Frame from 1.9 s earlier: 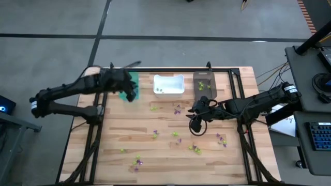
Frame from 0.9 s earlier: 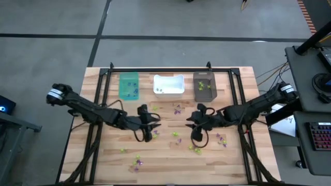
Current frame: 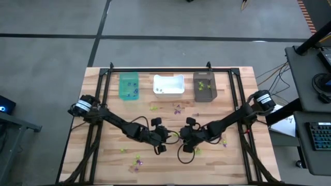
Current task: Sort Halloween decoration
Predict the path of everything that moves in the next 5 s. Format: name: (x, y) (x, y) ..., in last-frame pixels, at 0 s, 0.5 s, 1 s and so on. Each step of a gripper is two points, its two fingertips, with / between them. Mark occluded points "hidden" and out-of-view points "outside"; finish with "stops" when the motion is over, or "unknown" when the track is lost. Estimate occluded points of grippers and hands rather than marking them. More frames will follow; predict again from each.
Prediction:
robot's right gripper: (178, 137)/(179, 133) (175, 136)/(176, 132) (175, 136)/(175, 132) (175, 133)/(175, 133) (174, 133)/(174, 133) (174, 134)/(174, 134) (174, 132)/(174, 132) (175, 130)/(176, 130) (174, 131)/(176, 128) stops

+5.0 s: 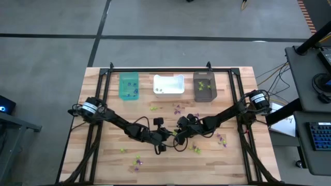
robot's left gripper: (172, 133)/(172, 133) (171, 131)/(171, 131) (171, 131)/(171, 131) (171, 131)/(171, 131) (171, 131)/(171, 131) (171, 131)/(171, 131) (171, 132)/(171, 132) (166, 127)/(166, 127) (165, 133)/(165, 133) (170, 132)/(170, 132) (171, 132)/(171, 132)
robot's right gripper: (174, 130)/(177, 127) (174, 131)/(176, 127) (173, 131)/(176, 128) (172, 132)/(175, 128) (171, 134)/(174, 130) (172, 134)/(173, 132) (172, 133)/(172, 132) (171, 132)/(172, 131) (173, 132)/(174, 131) stops

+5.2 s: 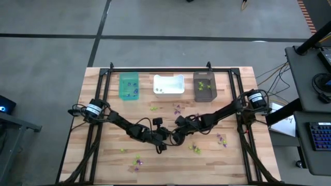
green spider ring: (172, 133) (171, 133) (171, 133) (171, 133) hidden hidden hidden hidden hidden (205, 85) (206, 86)
robot's left gripper: (170, 132)/(170, 132) (170, 132)/(170, 132) (170, 132)/(170, 132) (167, 129)/(167, 129) (166, 130)/(166, 130) (161, 127)/(161, 127) (157, 126)/(157, 126) (157, 125)/(157, 125) (156, 123)/(156, 123) (156, 120)/(156, 120) (163, 111)/(163, 111)
robot's right gripper: (172, 135)/(175, 131) (171, 134)/(173, 132) (172, 132)/(172, 132) (172, 133)/(172, 132) (171, 131)/(171, 131) (176, 119)/(176, 119) (202, 91)/(202, 91) (209, 84)/(209, 84) (208, 83)/(208, 83) (204, 83)/(206, 82) (197, 78)/(199, 76)

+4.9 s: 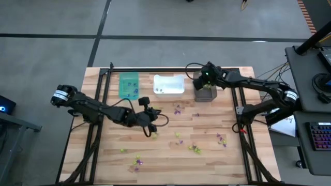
robot's left gripper: (161, 111)/(161, 111) (164, 110)/(164, 110) (171, 114)/(171, 114) (175, 113)/(176, 116) (175, 110)/(177, 115) (175, 110)/(177, 114) (176, 110)/(177, 114) (175, 109)/(177, 113) (176, 110)/(177, 113) (177, 111)/(177, 111) (176, 110)/(176, 110)
robot's right gripper: (199, 77)/(201, 76) (189, 92)/(191, 89) (186, 107)/(186, 104) stops

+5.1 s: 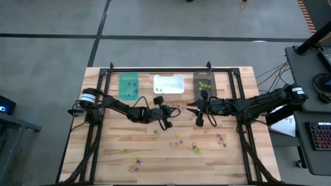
purple spider ring: (175, 109) (149, 92) hidden hidden hidden hidden hidden hidden hidden hidden hidden
robot's left gripper: (175, 108)/(175, 108) (151, 89)/(151, 89) (127, 80)/(127, 80) (126, 85)/(126, 85) (125, 85)/(127, 86) (127, 85)/(129, 87) (133, 85)/(135, 86) (142, 88)/(144, 90) stops
robot's right gripper: (186, 108)/(187, 105) (186, 108)/(187, 106) (186, 108)/(187, 105) (186, 108)/(187, 105) (186, 108)/(187, 105) (186, 107)/(187, 104) (190, 102)/(191, 100) (194, 111)/(195, 108) (194, 114)/(196, 112) (198, 117)/(200, 114) (196, 115)/(199, 112)

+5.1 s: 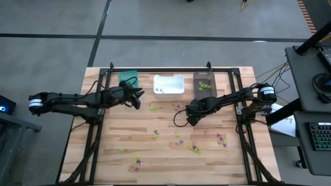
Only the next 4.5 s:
robot's left gripper: (142, 89)/(144, 91) (143, 89)/(145, 92) (143, 89)/(145, 91) (145, 89)/(147, 91) (148, 86)/(149, 89) (146, 84)/(147, 87) (141, 83)/(142, 86) stops
robot's right gripper: (196, 115)/(199, 112) (197, 116)/(197, 115) (196, 115)/(196, 115) (187, 111)/(187, 111) (169, 98)/(169, 98) (152, 92)/(152, 92) (139, 87)/(139, 87) (132, 86)/(132, 86) (131, 88)/(132, 85) (136, 92)/(137, 89)

